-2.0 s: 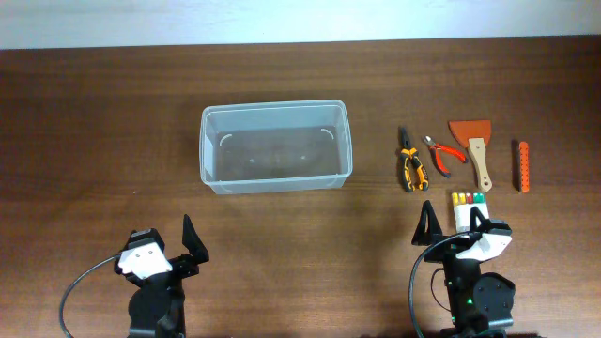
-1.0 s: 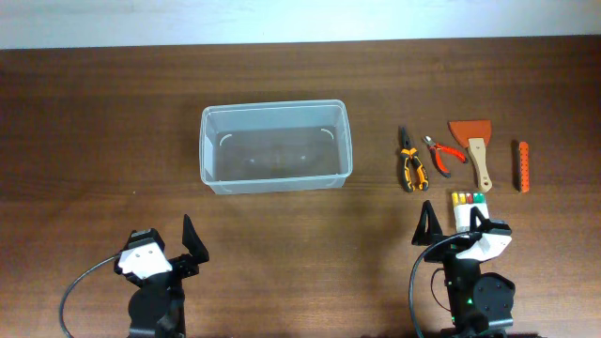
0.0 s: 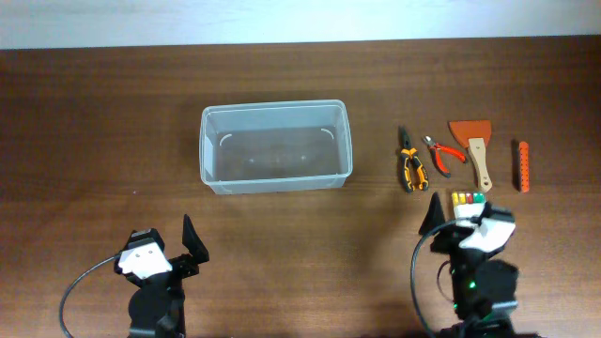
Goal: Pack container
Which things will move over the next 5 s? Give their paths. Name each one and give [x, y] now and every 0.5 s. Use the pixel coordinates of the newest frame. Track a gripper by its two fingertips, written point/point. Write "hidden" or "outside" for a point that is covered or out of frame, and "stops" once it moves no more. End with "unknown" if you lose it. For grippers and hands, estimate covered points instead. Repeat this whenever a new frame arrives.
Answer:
yellow and black pliers: [412, 163] [412, 163] [412, 163] [412, 163] [412, 163] [412, 163] [413, 163] [415, 163] [416, 162] [415, 154] [383, 111]
robot's right gripper: [436, 196]/[483, 203] [451, 92]/[512, 96] [420, 84]/[475, 82] [405, 131]/[436, 129] [395, 169]/[422, 166] [391, 171]/[415, 168] [392, 168]/[415, 165] [398, 182]/[419, 180] [403, 182]/[423, 181] [405, 181]/[406, 181] [403, 119]/[405, 119]

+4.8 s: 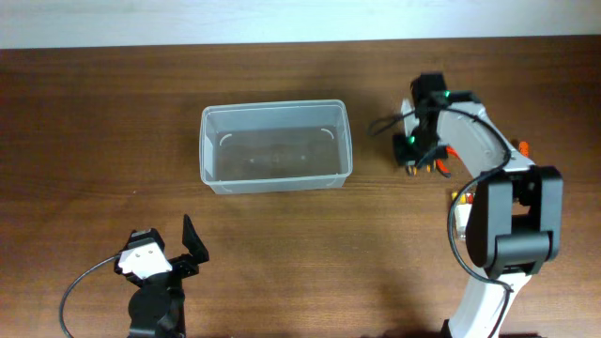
yellow and black pliers: [415, 142] [334, 64] [294, 114] [264, 147] [286, 145] [289, 166] [291, 179] stops
robot's right gripper: [405, 167]/[407, 167] [334, 98]/[336, 96] [283, 158]/[283, 155] [280, 163]/[280, 161] [303, 161]/[304, 158] [305, 186]/[308, 174] [298, 112]/[319, 92] [429, 83]/[463, 75] [429, 141]/[458, 133] [425, 167]/[448, 157] [437, 177]/[461, 169]

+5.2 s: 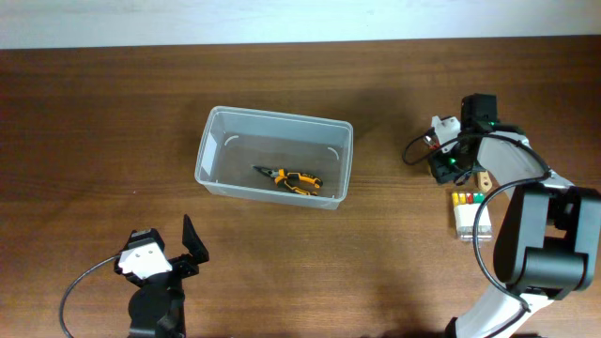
small red-handled cutters: [444, 155] [444, 155] [444, 155] [448, 134] [439, 61] [312, 101] [283, 142] [284, 152] [287, 155] stops
robot's right gripper: [434, 173]/[454, 166] [429, 166]/[448, 158] [430, 168]/[440, 163] [434, 166]/[434, 165] [428, 77]/[429, 76] [311, 113]/[311, 112] [285, 151]/[285, 150] [285, 166]/[287, 162] [284, 169]/[297, 150] [427, 91]/[455, 81] [500, 106]/[533, 105]

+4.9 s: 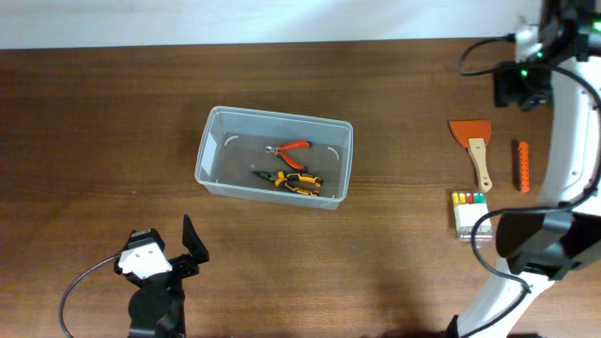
orange scraper with wooden handle: [474, 150] [474, 150] [474, 150] [474, 150] [479, 150] [477, 109] [398, 105] [299, 114] [265, 136] [272, 159] [276, 165]
robot's right gripper: [495, 98]/[529, 96] [477, 142]/[507, 141] [463, 167]/[490, 165] [471, 167]/[495, 167] [480, 168]/[484, 168] [479, 138]/[482, 138] [399, 66]/[403, 64] [294, 119]/[296, 116] [290, 156]/[292, 153] [292, 170]/[293, 167] [290, 179]/[299, 162]

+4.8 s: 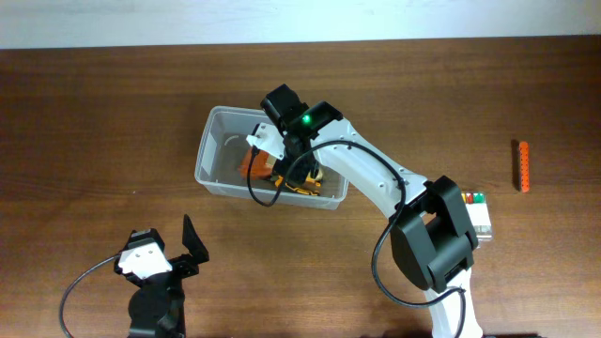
orange socket holder strip: [522, 166] [522, 166] [522, 166] [522, 166] [522, 166] [522, 166] [520, 166] [522, 157] [460, 147] [356, 139] [273, 139]
robot's right gripper: [286, 177]/[293, 159] [326, 124]/[349, 106] [491, 86]/[535, 83] [536, 146]/[575, 155] [521, 158]/[554, 165] [502, 171]/[531, 178] [507, 170]/[521, 173] [511, 173]/[514, 174] [495, 94]/[498, 94] [329, 106]/[331, 104] [277, 146]/[278, 143]

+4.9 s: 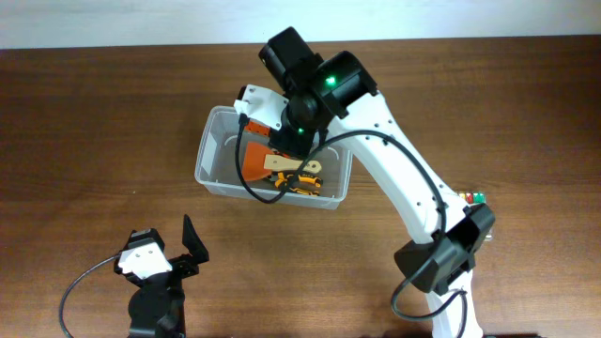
orange socket holder strip: [272, 133] [277, 164] [281, 194] [282, 200] stops
clear case of colourful screwdrivers: [471, 218] [471, 218] [471, 218] [471, 218] [471, 218] [471, 218] [471, 218] [471, 218] [471, 218] [474, 207] [447, 158]
robot's right gripper: [278, 143]/[279, 139] [289, 185]/[290, 182] [284, 194]/[297, 164] [365, 93]/[411, 75] [453, 181]/[510, 178] [465, 202]/[511, 210] [457, 200]/[498, 205] [455, 204]/[493, 208] [452, 211]/[489, 215] [458, 213]/[478, 215] [456, 144]/[478, 143]

